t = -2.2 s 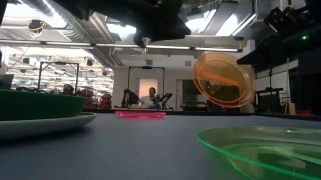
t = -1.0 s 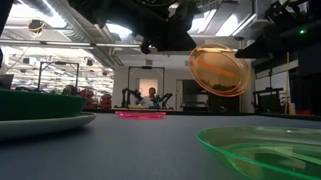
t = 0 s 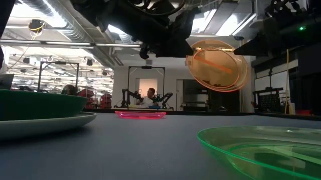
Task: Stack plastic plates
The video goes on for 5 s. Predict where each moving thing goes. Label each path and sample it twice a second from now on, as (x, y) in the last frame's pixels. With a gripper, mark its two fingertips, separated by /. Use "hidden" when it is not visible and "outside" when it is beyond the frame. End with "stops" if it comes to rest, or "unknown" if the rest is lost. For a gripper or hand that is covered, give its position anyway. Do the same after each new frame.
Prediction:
orange translucent plate: (218, 66) (218, 66) (218, 66) (219, 62) (219, 40) (168, 27) (38, 26) (8, 77) (1, 91) (1, 93) (1, 94)
robot's left gripper: (188, 55)/(192, 53) (190, 58)/(192, 57) (191, 57)/(191, 57) (190, 55)/(190, 55) (187, 58)/(188, 58) (158, 24)/(158, 24) (53, 37)/(53, 37) (8, 80)/(8, 80) (20, 96)/(20, 96) (33, 97)/(33, 97) (24, 97)/(24, 97)
robot's right gripper: (236, 50)/(236, 50) (236, 50)/(236, 50) (235, 50)/(236, 50) (234, 46)/(235, 47) (233, 13)/(231, 17) (235, 7)/(232, 10) (238, 23)/(234, 25) (239, 27)/(235, 28) (238, 27)/(234, 28) stops

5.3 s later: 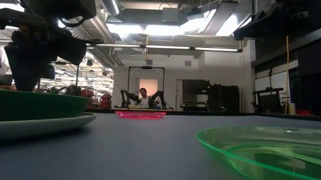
robot's left gripper: (24, 97)/(23, 97) (24, 98)/(23, 96) (24, 100)/(22, 94) (19, 98)/(17, 91) (22, 96)/(21, 89) (55, 77)/(58, 67) (115, 58)/(122, 50) (115, 70)/(122, 67) (122, 94)/(129, 92) (119, 113)/(127, 112) (120, 113)/(128, 112)

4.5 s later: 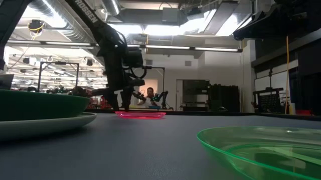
pink translucent plate: (140, 115) (140, 115) (140, 115) (142, 115) (147, 115) (152, 114) (159, 113) (170, 109) (173, 96) (159, 67) (70, 67)
robot's left gripper: (119, 113)/(127, 112) (120, 113)/(128, 112) (120, 113)/(128, 112) (122, 113)/(126, 112) (124, 112)/(126, 112) (129, 111)/(129, 111) (137, 108)/(137, 108) (148, 102)/(148, 102) (150, 96)/(150, 96) (146, 83)/(146, 83) (108, 79)/(108, 79)

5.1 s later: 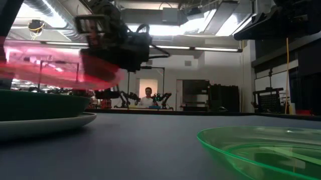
pink translucent plate: (53, 67) (10, 94) (8, 93) (11, 85) (11, 84) hidden hidden hidden hidden hidden hidden
robot's left gripper: (91, 83)/(91, 83) (60, 93)/(60, 93) (55, 101)/(55, 101) (52, 103)/(52, 103) (53, 104)/(50, 101) (52, 98)/(48, 93) (56, 82)/(52, 76) (84, 79)/(81, 72) (110, 73)/(106, 66) (111, 78)/(107, 73) (101, 76)/(96, 71)
robot's right gripper: (239, 33)/(235, 33) (239, 33)/(235, 33) (239, 33)/(235, 33) (239, 33)/(235, 33) (239, 33)/(235, 33) (239, 33)/(235, 33) (239, 33)/(235, 33) (240, 30)/(236, 32) (250, 8)/(241, 15) (261, 44)/(248, 54) (291, 84)/(275, 94)

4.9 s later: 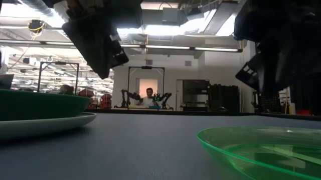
green translucent plate: (288, 153) (288, 153) (288, 153) (293, 151) (292, 152) (293, 152) (313, 154) (283, 145) (223, 124) (186, 109) (172, 102)
robot's left gripper: (104, 77)/(99, 72) (99, 76)/(93, 71) (101, 78)/(96, 73) (102, 77)/(97, 73) (102, 77)/(97, 72) (102, 77)/(97, 72) (102, 77)/(97, 72) (120, 75)/(116, 71) (151, 67)/(152, 63) (153, 68)/(155, 65) (151, 70)/(153, 68)
robot's right gripper: (279, 81)/(265, 90) outside/(309, 98) outside/(307, 113) outside/(310, 140) outside/(309, 137) outside/(310, 136) (313, 132)/(312, 132) (263, 123)/(263, 123) (202, 103)/(202, 103) (182, 86)/(182, 86) (179, 80)/(179, 80)

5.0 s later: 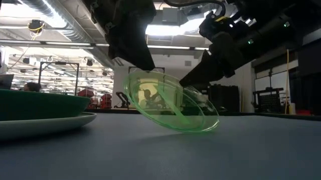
green translucent plate: (172, 102) (168, 102) (167, 102) (166, 101) (164, 100) (158, 93) (124, 58) (91, 22) (51, 9) (20, 40) (15, 76)
robot's left gripper: (151, 70)/(153, 68) (142, 76)/(144, 74) (137, 84)/(139, 82) (137, 85)/(139, 83) (137, 84)/(138, 84) (138, 83)/(138, 83) (138, 78)/(138, 78) (124, 46)/(124, 46) (55, 2)/(55, 2) (12, 43)/(12, 43) (26, 74)/(26, 74)
robot's right gripper: (179, 80)/(179, 80) (178, 78)/(178, 78) (178, 76)/(178, 76) (177, 76)/(177, 76) (177, 76)/(178, 76) (177, 75)/(178, 76) (177, 65)/(177, 67) (190, 28)/(188, 30) outside/(205, 2) outside outside

